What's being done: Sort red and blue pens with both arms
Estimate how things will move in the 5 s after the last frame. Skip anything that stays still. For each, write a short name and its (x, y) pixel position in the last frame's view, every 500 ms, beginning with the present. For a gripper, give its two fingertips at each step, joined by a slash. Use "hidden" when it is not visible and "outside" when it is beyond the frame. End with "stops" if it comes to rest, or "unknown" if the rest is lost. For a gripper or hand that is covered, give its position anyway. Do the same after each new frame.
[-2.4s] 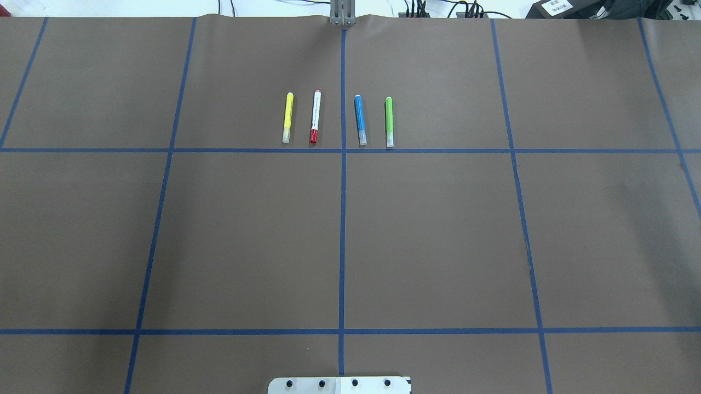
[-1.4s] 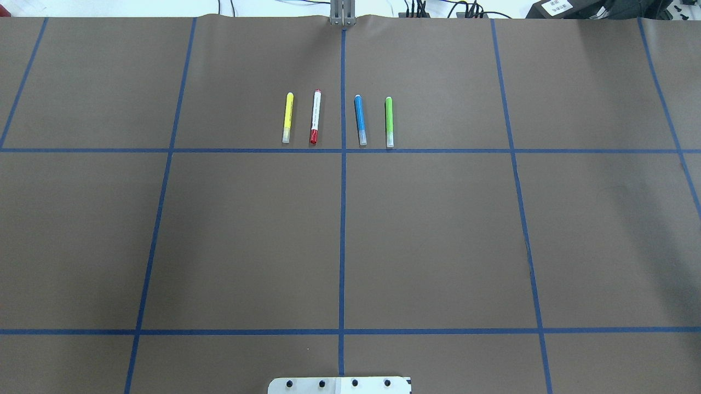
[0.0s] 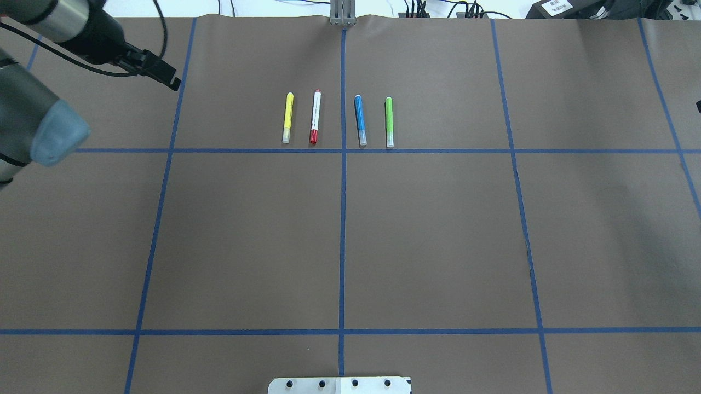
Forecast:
white pen with red cap: (315, 117) (315, 117) (315, 117) (315, 117) (315, 117) (315, 117) (315, 117) (317, 115) (321, 108) (324, 101) (282, 89)
robot's left gripper: (143, 73)/(180, 87) (232, 95)/(270, 102) (281, 106)/(319, 112) (298, 116)/(332, 121) (309, 126)/(329, 129) (310, 129)/(326, 132) (306, 132)/(321, 135) (308, 136)/(318, 138) (312, 135)/(319, 136) (315, 122)/(322, 123) (280, 111)/(288, 113)

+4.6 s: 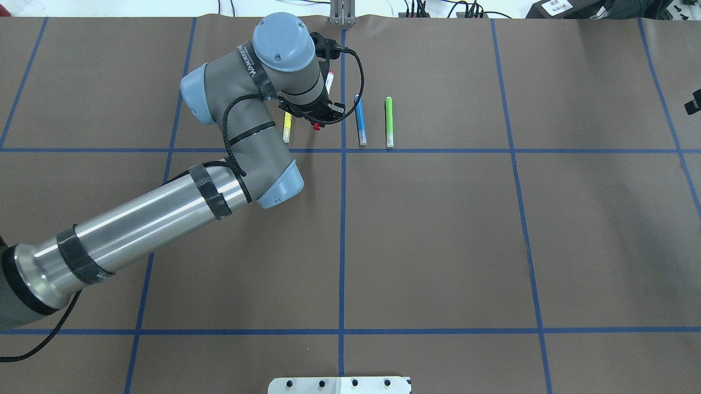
white pen with red cap: (323, 101) (270, 86) hidden hidden hidden hidden hidden hidden hidden hidden hidden
robot's left gripper: (311, 120)/(318, 122) (262, 108)/(270, 111) (158, 101)/(167, 105) (13, 93)/(24, 98) outside outside outside outside outside outside outside

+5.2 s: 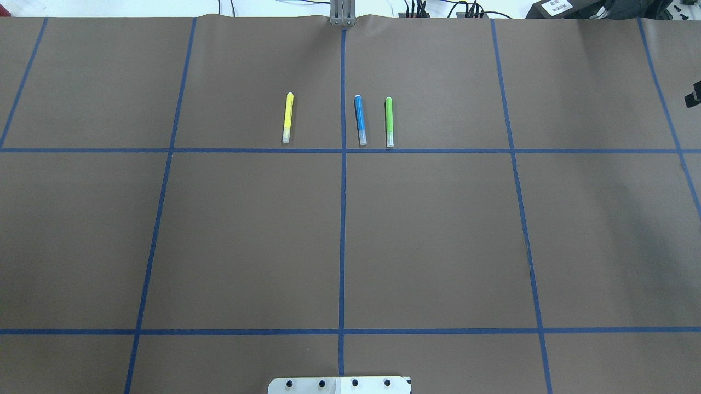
robot's right gripper: (688, 102)/outside (687, 101)/outside (686, 99)/outside (687, 102)/outside (687, 104)/outside (677, 103)/outside (578, 99)/(621, 104) (459, 114)/(501, 124) (386, 113)/(426, 120) (355, 121)/(393, 126) (351, 136)/(381, 139)

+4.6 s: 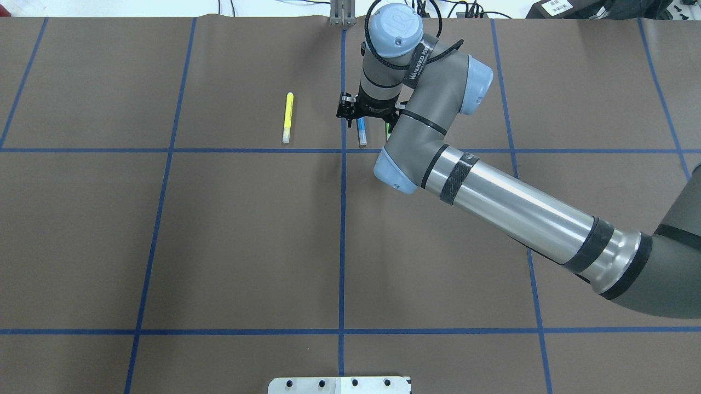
blue pen: (360, 120) (360, 120) (360, 120) (360, 120) (365, 108) (373, 76) (417, 52) (513, 40) (610, 35) (679, 54) hidden
robot's right gripper: (351, 124)/(389, 129) (353, 138)/(379, 140) (356, 142)/(374, 144) (357, 143)/(371, 144) (355, 136)/(361, 137) (350, 105)/(357, 105) (393, 81)/(401, 82) (509, 68)/(516, 69) (616, 67)/(624, 67) outside outside

